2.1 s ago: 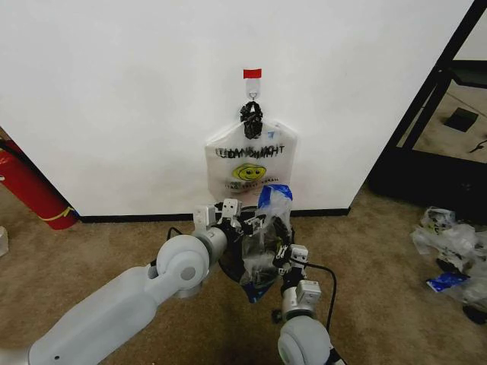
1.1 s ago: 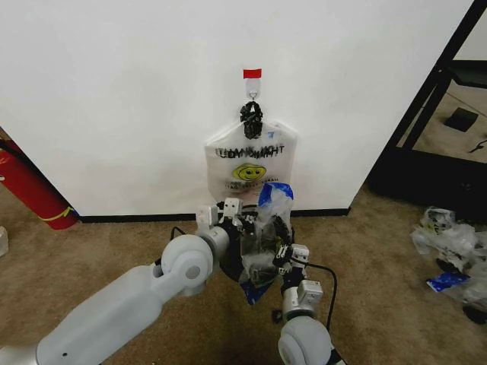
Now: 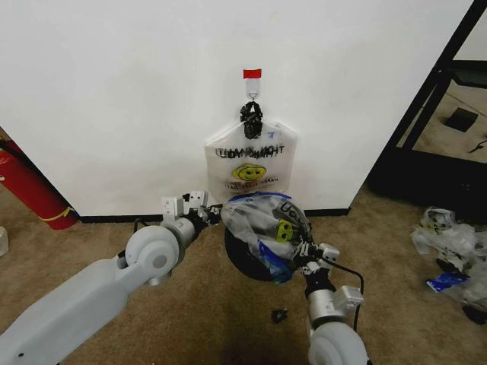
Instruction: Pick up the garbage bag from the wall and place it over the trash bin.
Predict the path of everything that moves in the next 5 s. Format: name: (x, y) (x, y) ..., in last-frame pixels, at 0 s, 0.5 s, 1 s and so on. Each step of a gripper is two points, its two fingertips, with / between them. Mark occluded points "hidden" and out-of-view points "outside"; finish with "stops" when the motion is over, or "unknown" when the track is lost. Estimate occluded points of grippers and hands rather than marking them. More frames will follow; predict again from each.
round black trash bin: (267, 240) (271, 230) (275, 231) (276, 231) (277, 231) (275, 232) (276, 230) (278, 228) (280, 226) (281, 229) (282, 231)
robot's left gripper: (220, 205)/(220, 205) (216, 216)/(216, 216) (202, 206)/(216, 207) (228, 227)/(258, 230) (242, 237)/(270, 239) (259, 240)/(272, 241) (260, 239)/(260, 239) (248, 250)/(248, 250) (240, 262)/(240, 262) (238, 257)/(239, 257) (219, 255)/(236, 255)
robot's right gripper: (303, 228)/(303, 228) (307, 225)/(306, 225) (309, 228)/(309, 228) (312, 226)/(312, 226) (312, 227)/(312, 227) (310, 229)/(310, 229) (310, 228)/(310, 228) (315, 225)/(315, 225) (311, 228)/(311, 227) (312, 231)/(312, 231) (317, 232)/(316, 231)

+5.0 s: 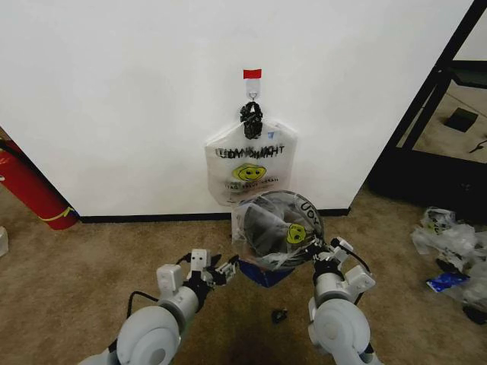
robot's left gripper: (219, 255)/(236, 255) (235, 224)/(256, 227) (276, 228)/(280, 229) (289, 226)/(289, 226) (297, 225)/(297, 225) (285, 224)/(285, 224) (273, 227)/(273, 227) (278, 224)/(278, 224) (272, 225)/(272, 225) (285, 226)/(285, 226) (281, 226)/(281, 226)
robot's right gripper: (317, 232)/(316, 231) (321, 227)/(321, 227) (323, 226)/(323, 225) (323, 225)/(323, 225) (322, 224)/(322, 224) stops

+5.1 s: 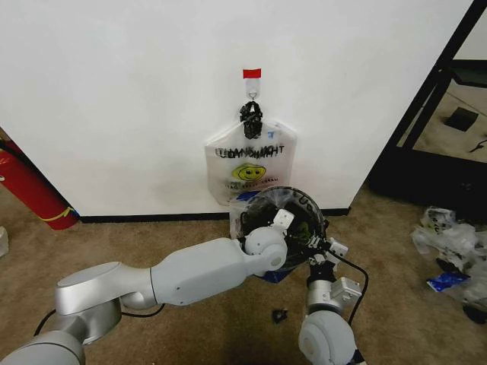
robot's left gripper: (282, 227)/(283, 227) (285, 227)/(287, 228) (281, 224)/(296, 232) (275, 223)/(296, 233) (281, 224)/(289, 228) (285, 221)/(285, 221) (284, 224)/(284, 224) (286, 234)/(286, 234) (289, 228)/(289, 228) (284, 229)/(284, 230) (284, 222)/(297, 229)

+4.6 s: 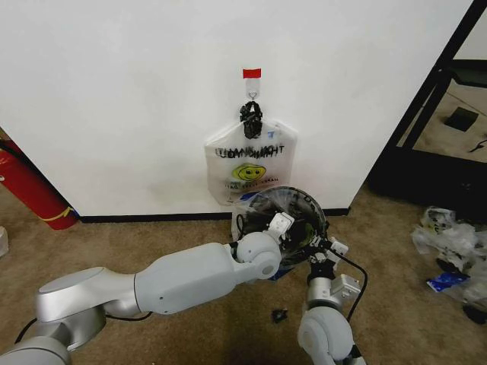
robot's left gripper: (282, 229)/(284, 230) (283, 219)/(300, 229) (256, 193)/(286, 203) (233, 172)/(259, 168) (229, 185)/(251, 182) (241, 191)/(253, 190) (248, 192)/(248, 192) (248, 193)/(248, 193) (243, 194)/(243, 194) (231, 185)/(245, 186) (205, 198)/(229, 194)

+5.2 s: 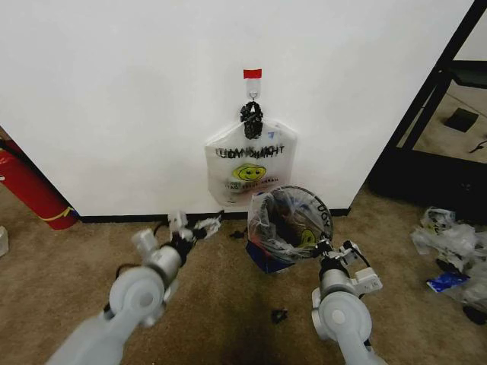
translucent smiley bag with blue handles: (288, 227) (290, 228) (290, 230) (290, 229) (290, 229) (290, 230) (288, 230) (285, 230) (286, 231) (280, 235) (273, 239)
round black trash bin: (291, 227) (292, 227) (292, 229) (292, 228) (292, 228) (291, 229) (291, 230) (289, 229) (289, 230) (283, 233) (276, 236)
robot's left gripper: (198, 221)/(221, 214) (223, 248)/(242, 241) (235, 247)/(249, 245) (239, 241)/(242, 240) (240, 244)/(256, 242) (249, 243)/(256, 243) (250, 243)/(251, 243) (258, 247)/(258, 247) (257, 248)/(257, 248) (246, 248)/(259, 247) (224, 239)/(248, 238)

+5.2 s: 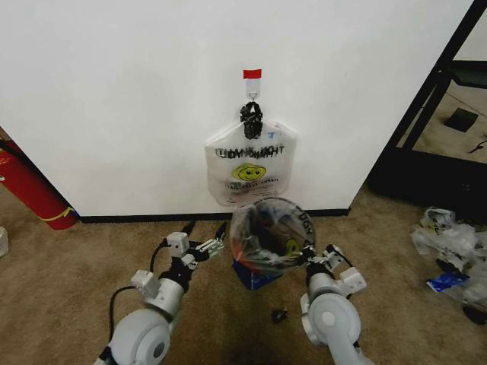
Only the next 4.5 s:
translucent smiley bag with blue handles: (271, 240) (257, 254) (251, 262) stops
round black trash bin: (274, 237) (259, 248) (253, 255) stops
robot's left gripper: (198, 222)/(226, 224) (197, 213)/(229, 218) (201, 216)/(232, 221) (201, 217)/(232, 222) (205, 220)/(236, 226) stops
robot's right gripper: (309, 242)/(309, 241) (287, 246)/(287, 246) (290, 250)/(283, 244) (299, 253)/(281, 238) (301, 261)/(281, 245) (310, 253)/(286, 245) (305, 240)/(280, 236) (285, 254)/(271, 239) (287, 255)/(274, 242) (325, 253)/(301, 249)

